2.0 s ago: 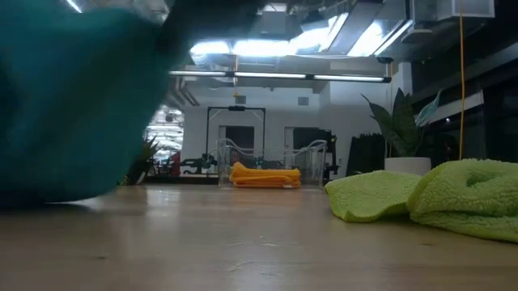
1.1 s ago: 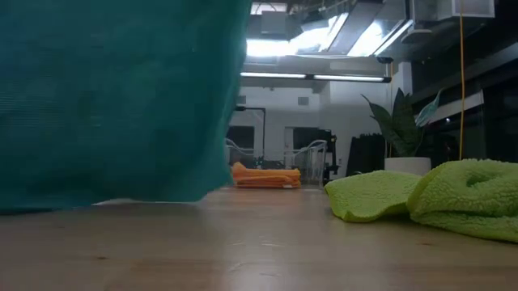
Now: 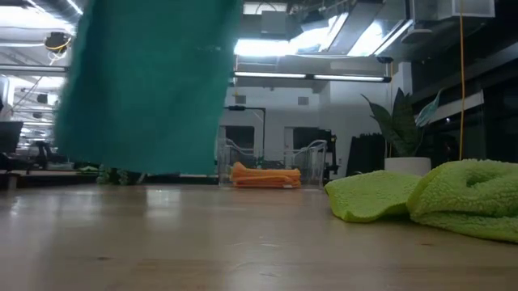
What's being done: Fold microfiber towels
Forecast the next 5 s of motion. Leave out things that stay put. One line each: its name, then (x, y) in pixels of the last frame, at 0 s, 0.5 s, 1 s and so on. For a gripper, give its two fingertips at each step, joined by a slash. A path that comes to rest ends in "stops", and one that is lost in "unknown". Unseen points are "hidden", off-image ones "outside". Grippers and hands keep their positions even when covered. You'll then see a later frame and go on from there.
teal microfiber towel: (148, 83) (152, 91) (164, 74) (138, 73) (133, 124) (132, 158) (127, 162) (114, 168) (110, 177) (106, 191) (105, 195)
robot's left gripper: outside (84, 9)/(84, 9) outside outside (15, 56)/(15, 56) (44, 101)/(44, 101) (6, 123)/(6, 123) outside outside outside outside
robot's right gripper: outside outside outside outside (231, 82)/(231, 82) (228, 111)/(228, 111) (227, 127)/(227, 127) (225, 157)/(225, 157) (225, 160)/(225, 160) (230, 163)/(231, 165) (204, 86)/(210, 101)

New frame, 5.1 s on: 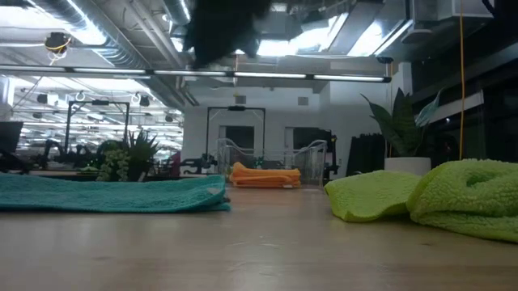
teal microfiber towel: (105, 195) (105, 195) (107, 195) (105, 193) (102, 192) (98, 195) (90, 204) (109, 209) (146, 207) stops
robot's right gripper: (186, 51)/(194, 69) (164, 98)/(180, 110) (173, 195)/(191, 200) (190, 177)/(202, 180) (136, 128)/(150, 140) outside/(29, 123) outside/(5, 221) (120, 289)/(129, 284) (243, 111)/(232, 128) outside outside

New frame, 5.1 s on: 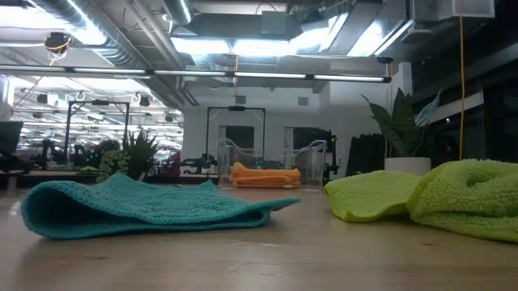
teal microfiber towel: (146, 207) (146, 207) (146, 207) (146, 207) (146, 207) (146, 209) (146, 209) (146, 211) (147, 209) (153, 170) (157, 139)
robot's left gripper: outside outside outside (106, 77)/(37, 7) (88, 123)/(27, 105) (89, 209)/(13, 234) (77, 252)/outside (56, 264)/outside (25, 283)/(20, 286) outside outside
robot's right gripper: outside outside (303, 59)/(282, 78) (288, 127)/(261, 147) (249, 175)/(232, 170) (259, 242)/(239, 219) (263, 245)/(243, 223) (274, 255)/(265, 244) (269, 250)/(268, 249) (279, 190)/(279, 190) outside

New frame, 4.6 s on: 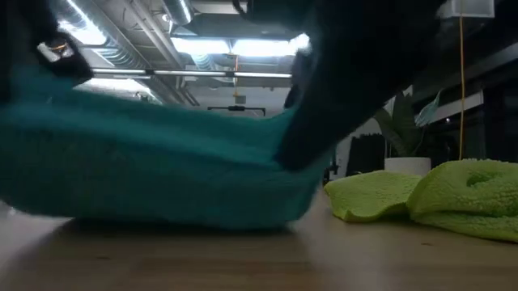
teal microfiber towel: (154, 162) (158, 133) (143, 155) (137, 178) (134, 205) (134, 210) stops
robot's left gripper: outside outside (31, 15)/(31, 15) (61, 119)/(61, 119) (81, 159)/(77, 160) (102, 150)/(89, 152) (49, 27)/outside (91, 91)/(74, 70) (121, 201)/(123, 213) (145, 102)/(150, 98) outside
robot's right gripper: (298, 170)/(297, 170) outside (229, 64)/(229, 64) (224, 146)/(224, 147) (221, 181)/(224, 179) (221, 172)/(228, 168) (294, 76)/(288, 94) (358, 20)/(336, 61) outside/(379, 36) outside/(375, 35) outside

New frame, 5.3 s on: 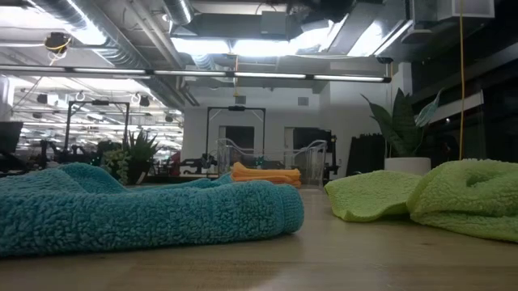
robot's right gripper: outside outside outside/(31, 142) outside/(34, 172) (28, 214)/(62, 212) (35, 114)/(65, 125) (179, 12)/(188, 32) outside outside outside outside

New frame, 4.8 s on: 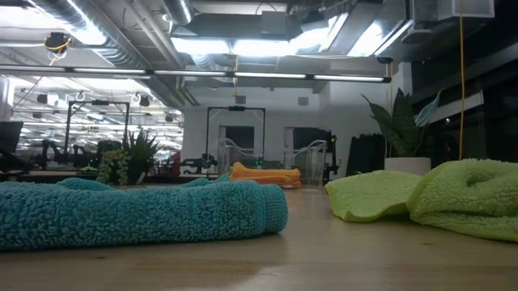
robot's left gripper: outside (69, 13)/outside outside outside outside (9, 189)/outside (20, 176)/outside (1, 237)/outside outside outside outside
robot's right gripper: outside outside/(266, 34) (270, 221)/(240, 197) (246, 235)/(234, 212) (251, 236)/(239, 217) (254, 238)/(241, 219) (256, 238)/(242, 219) (259, 238)/(245, 221) (276, 248)/(255, 226) (268, 275)/(260, 249) (275, 269)/(274, 266)

